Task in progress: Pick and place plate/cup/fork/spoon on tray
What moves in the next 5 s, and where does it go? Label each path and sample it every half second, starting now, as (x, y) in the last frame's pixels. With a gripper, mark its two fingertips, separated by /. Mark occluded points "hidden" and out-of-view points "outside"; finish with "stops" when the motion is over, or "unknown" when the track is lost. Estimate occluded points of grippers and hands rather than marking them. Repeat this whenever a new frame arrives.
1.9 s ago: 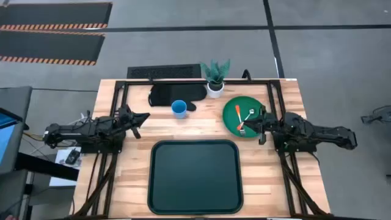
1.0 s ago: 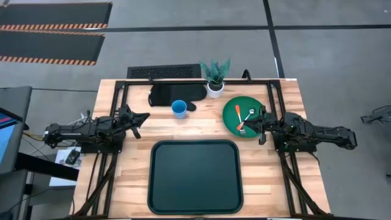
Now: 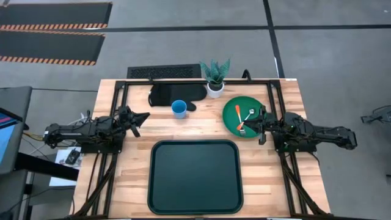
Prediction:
blue cup: (179, 109) (179, 109) (179, 109) (179, 109) (179, 109) (179, 109) (178, 110) (177, 110) (173, 120) (167, 144) (164, 147)
robot's left gripper: (150, 114)/(150, 114) (149, 112)/(149, 112) (144, 105)/(143, 104) (137, 98)/(132, 98) (151, 100)/(152, 101) (164, 110)/(169, 117) (178, 113)/(179, 121) (175, 111)/(176, 116) (177, 115)/(177, 115) (168, 149)/(168, 149) (164, 155)/(164, 155)
robot's right gripper: (243, 124)/(243, 121) (243, 124)/(243, 121) (244, 117)/(244, 117) (252, 105)/(251, 105) (250, 97)/(251, 97) (237, 110)/(243, 107) (234, 113)/(240, 109) stops

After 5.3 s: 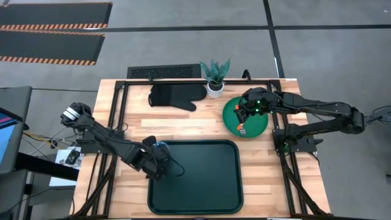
orange-handled fork: (240, 120) (240, 120) (240, 120) (240, 120) (240, 120) (240, 121) (238, 121) (233, 122) (224, 121) (215, 118) (212, 119)
robot's left gripper: (165, 157)/(165, 157) (164, 154)/(164, 154) (163, 151)/(165, 154) (162, 150)/(166, 159) (163, 142)/(169, 150) (163, 140)/(169, 148) (163, 139)/(169, 148) (169, 139)/(176, 146) (188, 123)/(193, 125) (200, 124)/(200, 121) (206, 128)/(205, 124)
robot's right gripper: (233, 111)/(238, 107) (233, 111)/(238, 107) (238, 112)/(245, 108) (243, 116)/(251, 113) (236, 120)/(244, 116) (238, 122)/(240, 121) (237, 120)/(237, 120) (229, 126)/(229, 126) (222, 119)/(222, 119) (214, 119)/(214, 119) (210, 120)/(210, 120)

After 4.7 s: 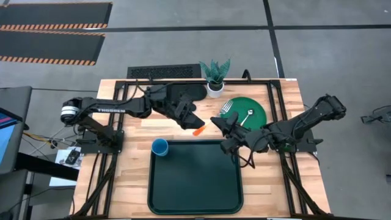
orange-handled fork: (213, 119) (211, 119) (211, 120) (211, 120) (210, 116) (207, 121) (207, 144) (213, 167) (215, 174) (214, 181) (213, 185)
robot's left gripper: (205, 128)/(204, 124) (206, 128)/(205, 126) (206, 127)/(206, 127) (206, 127)/(206, 127) (209, 120)/(209, 120) (206, 123)/(206, 123) (205, 156)/(205, 156) (215, 174)/(215, 174) (215, 182)/(215, 182) (215, 189)/(215, 189) (213, 192)/(213, 192)
robot's right gripper: (212, 119)/(212, 119) (210, 120)/(210, 120) (209, 121)/(209, 121) (209, 121)/(210, 119) (220, 121)/(227, 109) (237, 128)/(242, 119) (240, 141)/(243, 131) (244, 149)/(246, 139) stops

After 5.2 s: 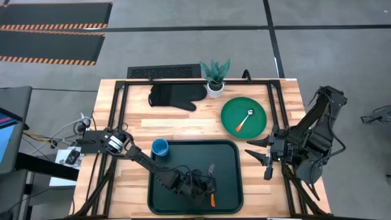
orange-handled spoon: (245, 120) (245, 120) (245, 120) (245, 120) (245, 120) (244, 120) (241, 120) (238, 120) (236, 123) (235, 129) (234, 135)
robot's left gripper: (214, 192)/(214, 192) (213, 190)/(216, 189) (214, 193)/(218, 192) (208, 166)/(212, 166) (202, 147)/(208, 149) (201, 138)/(207, 141) (201, 135)/(208, 138) (201, 131)/(208, 134) (207, 126)/(213, 130) (218, 108)/(220, 120) (220, 107)/(219, 118)
robot's right gripper: (245, 151)/(247, 142) (245, 151)/(247, 142) (243, 145)/(246, 138) (252, 117)/(260, 115) (244, 113)/(251, 113) (244, 116)/(250, 118) (242, 118)/(245, 119) (239, 117)/(239, 117) (236, 110)/(236, 110) (245, 118)/(245, 118) (235, 132)/(235, 132)

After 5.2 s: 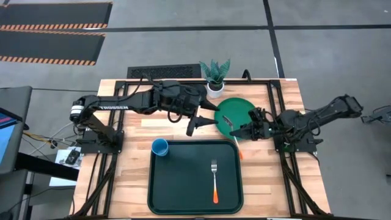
orange-handled spoon: (233, 137) (230, 141) (230, 141) (230, 141) (227, 138) (223, 135) (222, 138) (226, 164) (230, 183) (227, 187) (227, 184)
robot's left gripper: (220, 110)/(218, 121) (222, 113)/(220, 124) (221, 117)/(220, 123) (220, 120)/(220, 121) (219, 120)/(219, 120) (214, 115)/(214, 115) (210, 120)/(210, 120) (219, 145)/(219, 145) (226, 165)/(226, 165) stops
robot's right gripper: (231, 133)/(231, 133) (227, 137)/(227, 137) (228, 138)/(227, 138) (227, 138)/(227, 138) (226, 141)/(224, 141) (231, 152)/(231, 151) (244, 173)/(246, 172) (259, 182)/(261, 181) stops

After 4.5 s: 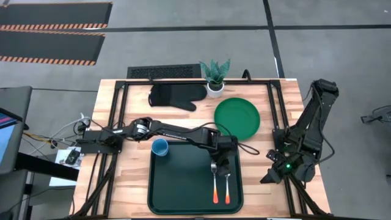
robot's left gripper: (226, 168)/(226, 168) (226, 166)/(226, 166) (225, 164)/(225, 164) (224, 168)/(224, 168) (224, 167)/(224, 168) (225, 167)/(225, 169) (225, 166)/(226, 169) (227, 159)/(229, 162) (228, 141)/(231, 144) (217, 112)/(221, 115) (199, 93)/(203, 97)
robot's right gripper: (261, 182)/(264, 180) (261, 182)/(264, 179) (260, 182)/(263, 179) (260, 182)/(263, 179) (260, 182)/(263, 179) (260, 182)/(263, 179) (260, 181)/(263, 178) (260, 181)/(263, 178) (259, 179)/(262, 176) (248, 158)/(252, 157) (243, 134)/(249, 136)

